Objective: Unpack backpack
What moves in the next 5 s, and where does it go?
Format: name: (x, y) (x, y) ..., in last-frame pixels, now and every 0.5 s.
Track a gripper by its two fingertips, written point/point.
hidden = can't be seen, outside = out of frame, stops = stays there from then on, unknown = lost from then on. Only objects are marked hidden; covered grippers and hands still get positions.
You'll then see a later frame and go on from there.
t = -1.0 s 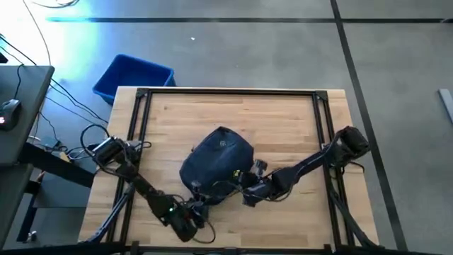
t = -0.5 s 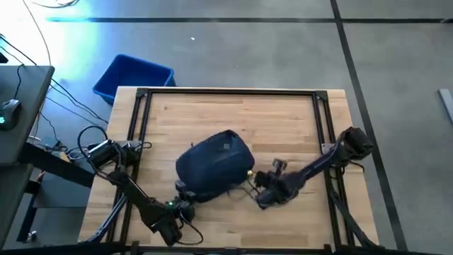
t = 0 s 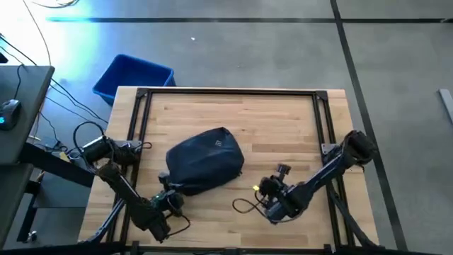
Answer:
dark blue backpack: (205, 161) (184, 166) (179, 166) (175, 169) (177, 177) (171, 174) (169, 173) (170, 167) stops
left gripper: (175, 186)/(178, 188) (154, 183)/(157, 185) (150, 181)/(153, 183) (146, 183)/(149, 185) (144, 186)/(146, 189) (143, 180)/(146, 182) (140, 185)/(151, 193) (144, 179)/(150, 182) (145, 180)/(156, 187) (158, 166)/(169, 173) (173, 155)/(179, 160)
right gripper: (258, 187)/(255, 197) (224, 168)/(224, 182) (207, 170)/(207, 182) (197, 178)/(197, 186) (192, 187)/(194, 192) (191, 186)/(192, 191) (189, 189)/(192, 196) (188, 185)/(190, 190) (206, 175)/(208, 185) (241, 161)/(243, 173) (263, 151)/(263, 159)

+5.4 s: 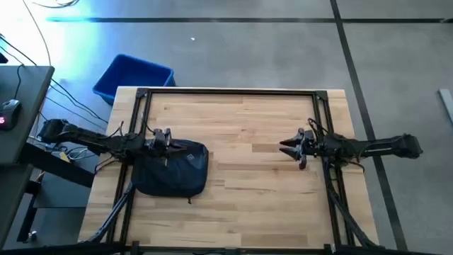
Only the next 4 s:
left gripper: (185, 147)/(187, 149) (182, 143)/(183, 146) (179, 140)/(180, 143) (176, 137)/(176, 140) (177, 138)/(177, 141) stops

